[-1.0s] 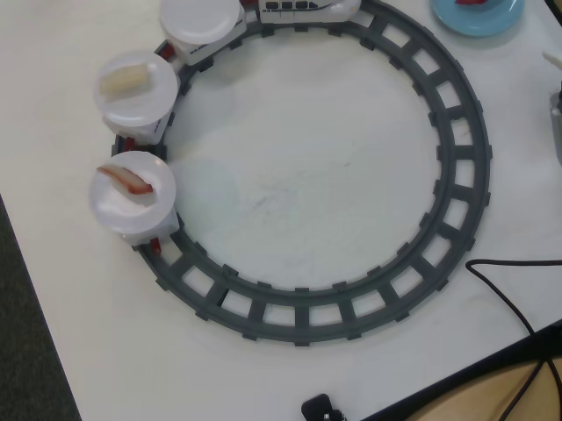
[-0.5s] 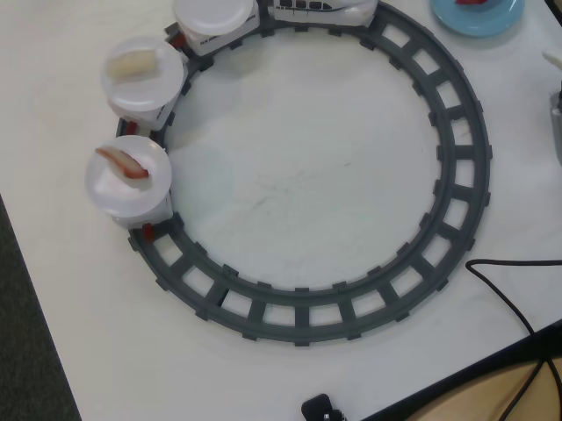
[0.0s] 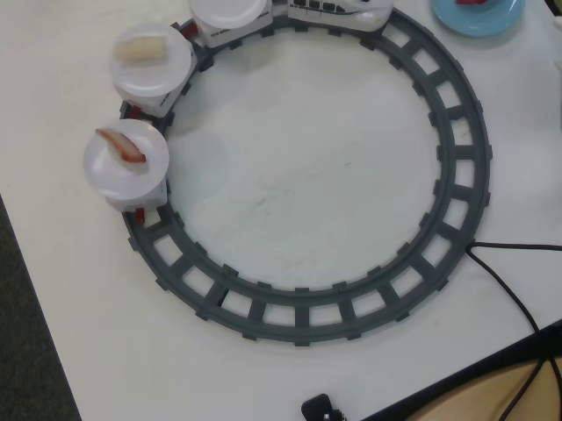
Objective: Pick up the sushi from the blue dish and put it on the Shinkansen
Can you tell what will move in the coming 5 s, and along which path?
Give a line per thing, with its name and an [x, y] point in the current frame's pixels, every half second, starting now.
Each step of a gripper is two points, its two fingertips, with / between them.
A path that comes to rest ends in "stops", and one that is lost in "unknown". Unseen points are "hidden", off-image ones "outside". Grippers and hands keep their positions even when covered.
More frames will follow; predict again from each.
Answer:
red tuna sushi: [472, 1] [472, 1] [472, 1] [472, 1] [480, 4] hidden hidden hidden hidden hidden [400, 3]
white toy Shinkansen train with plate cars: [206, 65] [216, 57] [227, 51] [239, 46] [253, 42] [267, 38] [281, 35] [295, 33] [309, 33] [324, 35] [339, 37]
white robot gripper: [555, 19]/[560, 12] outside outside outside [483, 14]/[477, 0] outside outside outside outside outside [407, 14]/[395, 0]

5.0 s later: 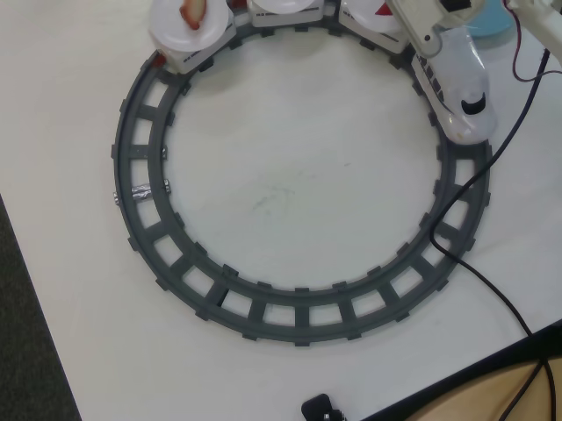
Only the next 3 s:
red tuna sushi: [400, 3] [408, 8] [416, 13] [424, 18] [436, 26] [447, 38] [453, 46]
white toy Shinkansen train with plate cars: [339, 37] [352, 42] [365, 46] [378, 51] [389, 58] [400, 66] [406, 71]
white robot gripper: [407, 14]/[395, 0] [414, 20]/[402, 2] [422, 26]/[410, 4] [430, 32]/[417, 5] [484, 21]/[472, 0] outside outside

